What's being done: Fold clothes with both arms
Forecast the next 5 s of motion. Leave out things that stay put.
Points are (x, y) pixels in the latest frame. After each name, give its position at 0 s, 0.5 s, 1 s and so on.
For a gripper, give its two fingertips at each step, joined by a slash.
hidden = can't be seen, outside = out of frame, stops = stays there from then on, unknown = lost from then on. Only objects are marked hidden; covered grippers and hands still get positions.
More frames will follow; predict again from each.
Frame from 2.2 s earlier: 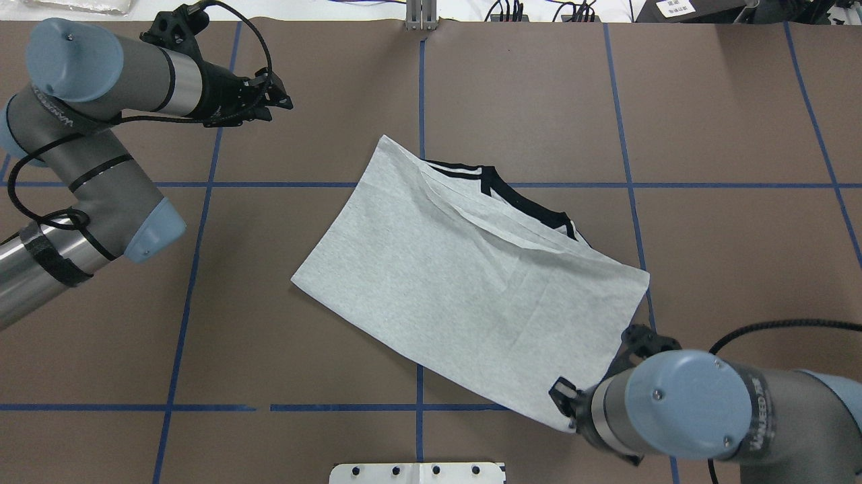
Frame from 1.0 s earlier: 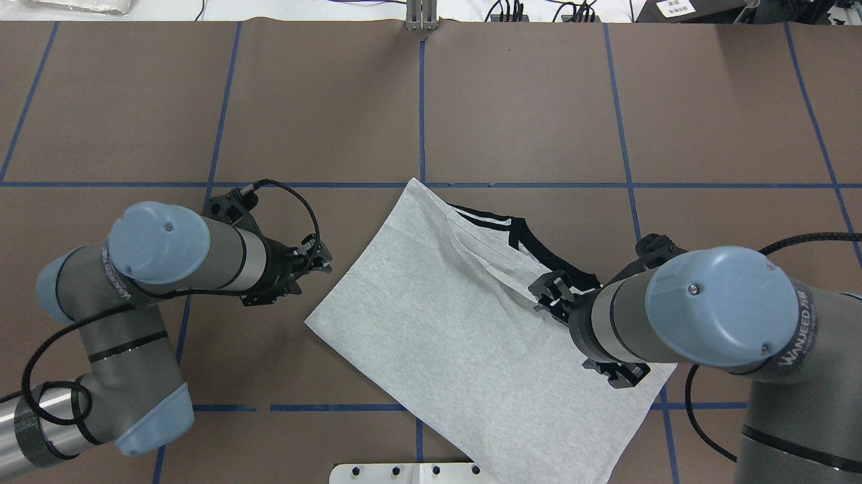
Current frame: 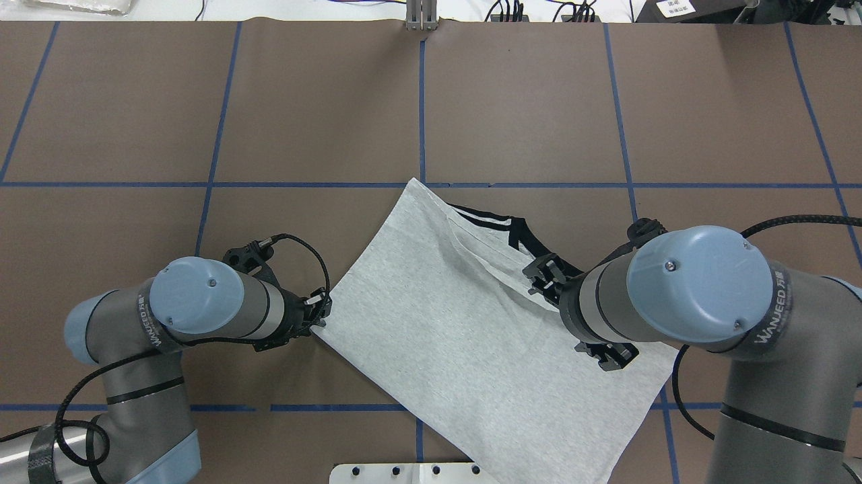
grey T-shirt with black trim: (490, 337) (467, 327) (433, 288) (404, 244) (399, 234) stops
robot's left gripper: (307, 329)/(323, 319) (297, 282)/(298, 282) (293, 183)/(294, 183) (307, 105)/(308, 104) (312, 94)/(323, 89) (281, 123)/(307, 110) (266, 132)/(292, 118) stops
robot's right gripper: (536, 292)/(578, 343) (536, 291)/(579, 343) (536, 292)/(578, 344) (530, 294)/(573, 345) (508, 282)/(551, 329) (487, 258)/(542, 273) (446, 229)/(497, 221) (447, 222)/(493, 207) (452, 220)/(497, 205) (444, 210)/(489, 195) (445, 215)/(490, 200)

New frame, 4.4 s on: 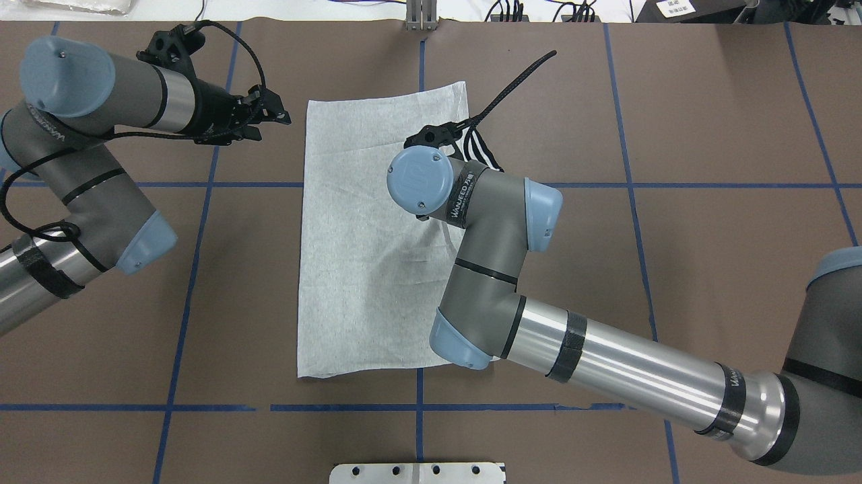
robot's right gripper: (445, 211)/(490, 196) (444, 214)/(488, 200) (472, 207)/(516, 191) (507, 192)/(553, 176) (482, 218)/(535, 225) (462, 283)/(503, 319) (454, 317)/(486, 362) (453, 336)/(484, 381) (456, 331)/(485, 374) (453, 331)/(479, 371) (464, 339)/(467, 344)

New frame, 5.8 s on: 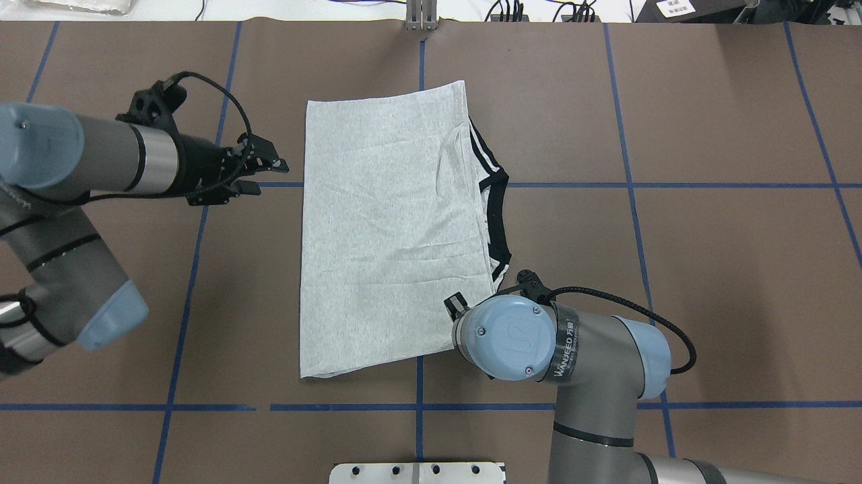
grey T-shirt with black trim: (399, 231) (399, 234) (399, 234) (399, 234) (399, 234) (399, 234) (401, 241) (404, 251) (409, 268) (409, 264) (410, 242)
robot's left gripper: (261, 192)/(287, 172) (281, 306)/(306, 283) (294, 356)/(317, 336) (300, 374)/(319, 358) (297, 379)/(319, 361) (299, 381)/(319, 365) (310, 373)/(311, 372) (323, 371)/(324, 370) (331, 375)/(332, 374) (339, 331)/(341, 330) (336, 234)/(337, 233)
robot's right gripper: (466, 334)/(467, 336) (467, 341)/(468, 344) (466, 343)/(468, 345) (466, 343)/(467, 345) (465, 343)/(467, 345) (465, 343)/(467, 345) (465, 343)/(467, 345) (472, 348)/(474, 350) (499, 374)/(500, 377) (495, 317)/(497, 320) (475, 233)/(477, 235)

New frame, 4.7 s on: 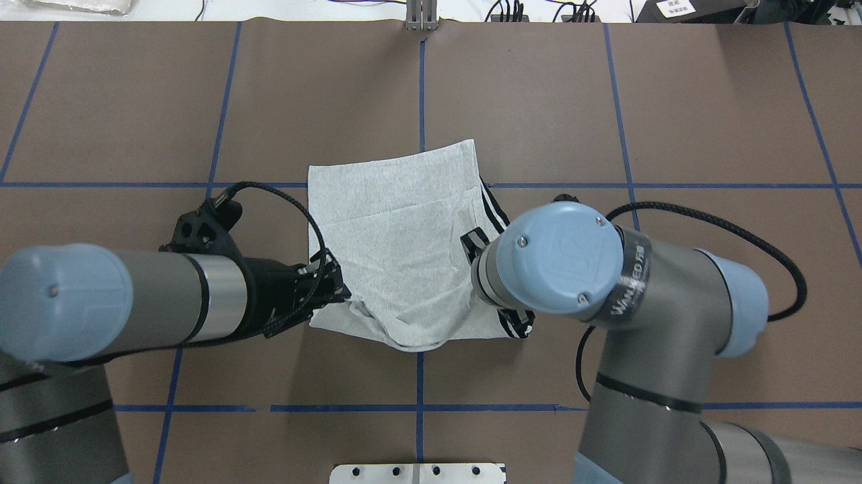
grey T-shirt with black trim: (411, 249) (410, 238) (408, 225) (413, 211) stops
robot's left gripper: (344, 292)/(345, 291) (330, 209)/(331, 208) (331, 171)/(332, 170) (306, 139)/(314, 134) (273, 117)/(300, 102) (227, 113)/(258, 109) (104, 121)/(151, 136) outside outside outside outside
robot's right gripper: (484, 281)/(486, 284) (473, 210)/(474, 213) (458, 161)/(460, 163) (452, 125)/(460, 135) (485, 72)/(523, 102) (587, 87)/(633, 105) (740, 101)/(790, 108) outside outside outside outside

